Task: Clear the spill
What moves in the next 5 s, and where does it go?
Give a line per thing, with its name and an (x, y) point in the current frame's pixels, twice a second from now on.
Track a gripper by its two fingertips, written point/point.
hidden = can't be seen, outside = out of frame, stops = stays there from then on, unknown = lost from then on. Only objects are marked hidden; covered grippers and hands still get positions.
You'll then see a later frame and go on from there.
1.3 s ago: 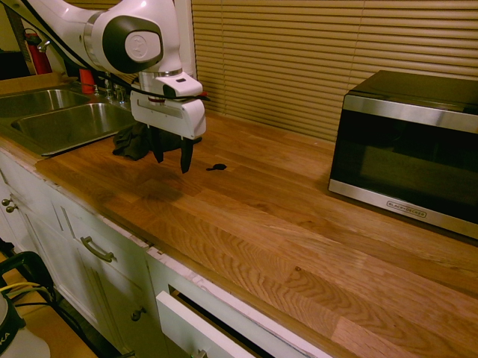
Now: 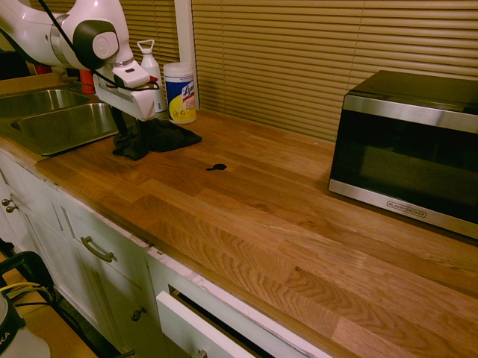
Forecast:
dark cloth: (153, 139) (153, 139) (153, 139) (153, 139) (153, 139) (154, 139) (160, 141) (191, 148) (216, 159) (231, 168) (213, 164)
robot gripper: (125, 137)/(145, 146) (133, 134)/(151, 142) (141, 130)/(157, 138) (144, 132)/(157, 138) (147, 132)/(158, 137) (149, 130)/(160, 135) (156, 132)/(167, 136) (191, 139)/(203, 143) (218, 148)/(231, 153) (231, 156)/(245, 162) (207, 151)/(220, 157)

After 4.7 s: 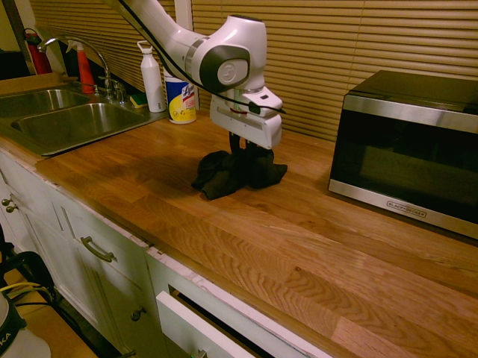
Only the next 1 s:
dark cloth: (238, 172) (191, 157) (153, 145)
robot gripper: (236, 159)/(251, 165) (183, 145)/(194, 150) (143, 135)/(155, 139)

